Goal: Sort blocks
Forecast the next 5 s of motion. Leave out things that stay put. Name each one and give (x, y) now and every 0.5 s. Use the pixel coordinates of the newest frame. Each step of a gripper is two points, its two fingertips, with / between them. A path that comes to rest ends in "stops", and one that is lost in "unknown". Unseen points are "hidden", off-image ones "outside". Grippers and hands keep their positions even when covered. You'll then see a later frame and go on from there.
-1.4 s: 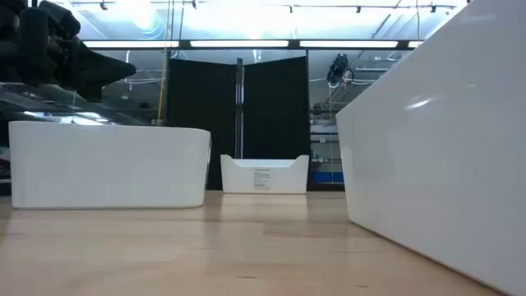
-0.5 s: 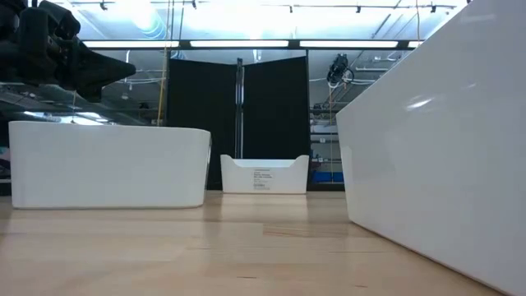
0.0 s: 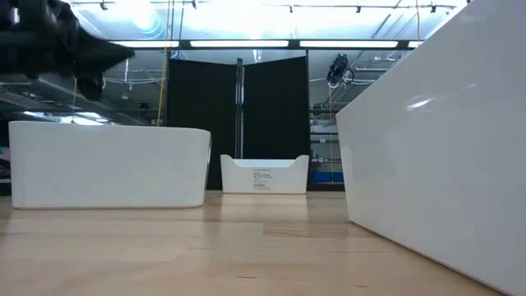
plain wooden block: hidden hidden hidden hidden hidden hidden hidden hidden hidden (219, 126) (243, 132)
robot's left gripper: (133, 50)/(132, 48) (138, 60)/(139, 58) (153, 98)/(154, 98) (161, 141)/(166, 140) (136, 163)/(144, 163) (119, 173)/(131, 176) (118, 182)/(131, 186) (115, 190)/(127, 193) (122, 188)/(127, 190) (189, 138)/(194, 136) (242, 137)/(248, 134)
robot's right gripper: (428, 37)/(424, 39) (433, 11)/(429, 14) outside outside outside (431, 3)/(428, 7) (431, 3)/(428, 7) (431, 3)/(428, 7) (431, 3)/(428, 6) (431, 3)/(428, 6) outside

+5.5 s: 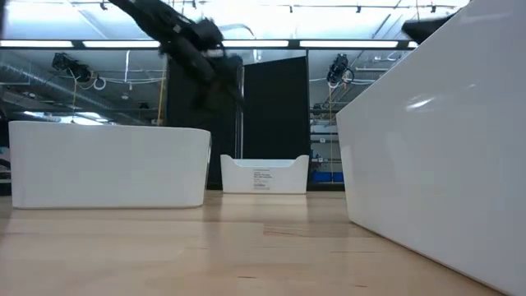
red block: hidden hidden hidden hidden hidden (295, 76) (219, 76) (163, 76) hidden hidden hidden
robot's left gripper: (230, 118)/(244, 106) (165, 102)/(179, 89) (150, 116)/(164, 103) (150, 116)/(165, 103) (150, 116)/(165, 103) (144, 125)/(160, 115) (147, 129)/(164, 119) (144, 131)/(160, 122) (137, 165)/(146, 159) (128, 186)/(136, 186) (123, 199)/(128, 201)
robot's right gripper: (408, 20)/(406, 23) (380, 102)/(381, 104) (383, 159)/(394, 160) (384, 187)/(398, 186) (388, 196)/(392, 196) (309, 88)/(311, 93) (195, 30)/(199, 38) (159, 63)/(175, 79) (239, 11)/(249, 28) (286, 12)/(294, 29) (286, 11)/(294, 28)

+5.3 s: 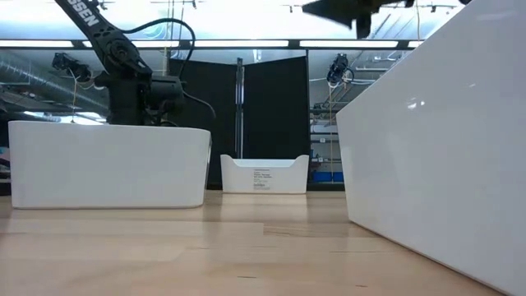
yellow block: hidden hidden hidden (364, 32) hidden hidden hidden hidden hidden hidden (390, 52)
robot's left gripper: (129, 195)/(132, 195) (209, 127)/(212, 124) (283, 66)/(284, 54) (398, 31)/(401, 4) (435, 89)/(461, 29) (343, 13)/outside (204, 63)/(214, 45) (170, 68)/(181, 54) (161, 80)/(174, 70) (161, 80)/(174, 70) (154, 90)/(169, 81)
robot's right gripper: outside outside outside outside outside outside (381, 114)/(393, 115) (387, 172)/(402, 170) (404, 204)/(417, 202) (404, 190)/(410, 190) (391, 76)/(384, 88)

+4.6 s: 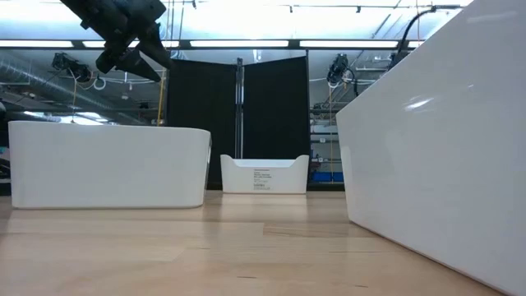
robot's left gripper: (161, 81)/(174, 70) (154, 92)/(168, 83) (156, 94)/(166, 82) (160, 17)/outside outside outside outside outside outside outside (246, 16)/(248, 12)
robot's right gripper: (394, 178)/(400, 179) (418, 43)/(405, 61) outside/(506, 68) outside/(456, 8) outside outside outside outside outside outside outside

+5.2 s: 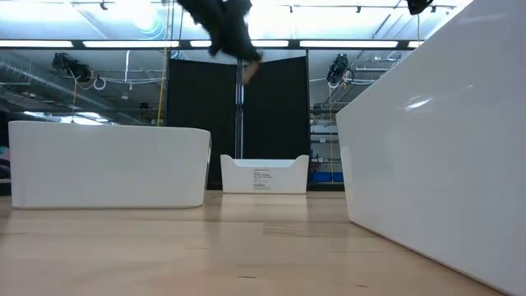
plain wooden block: (251, 68) (263, 133) hidden hidden hidden hidden hidden hidden hidden hidden hidden
robot's left gripper: (257, 63)/(260, 61) (267, 130)/(270, 129) (242, 93)/(250, 84) (154, 23)/(141, 1) outside outside outside outside stops
robot's right gripper: outside outside/(358, 1) outside/(358, 1) outside/(350, 16) (408, 71)/(408, 91) (520, 89)/(513, 107) outside outside outside outside outside

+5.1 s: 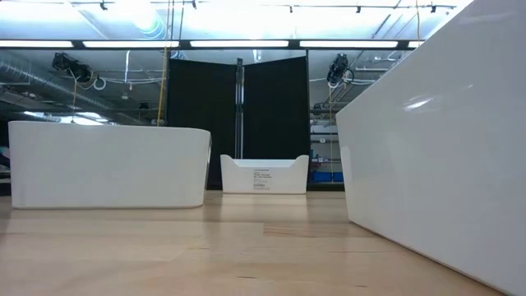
red block: hidden hidden hidden hidden hidden hidden hidden hidden hidden (127, 83) (117, 99)
plain wooden block: hidden hidden (281, 97) (275, 136) hidden hidden hidden hidden hidden hidden hidden
robot's left gripper: outside outside (162, 35)/(167, 25) (170, 44)/(181, 38) (164, 102)/(177, 101) (143, 169)/(153, 169) (122, 186)/(130, 187) (122, 192)/(127, 194) (132, 179)/(135, 179) (138, 97)/(135, 91) (98, 122)/(90, 117)
robot's right gripper: outside (424, 86)/(433, 90) (275, 87)/(282, 92) (262, 130)/(274, 136) (260, 58)/(270, 68) outside/(299, 15) outside/(320, 8) outside/(321, 10) outside outside outside

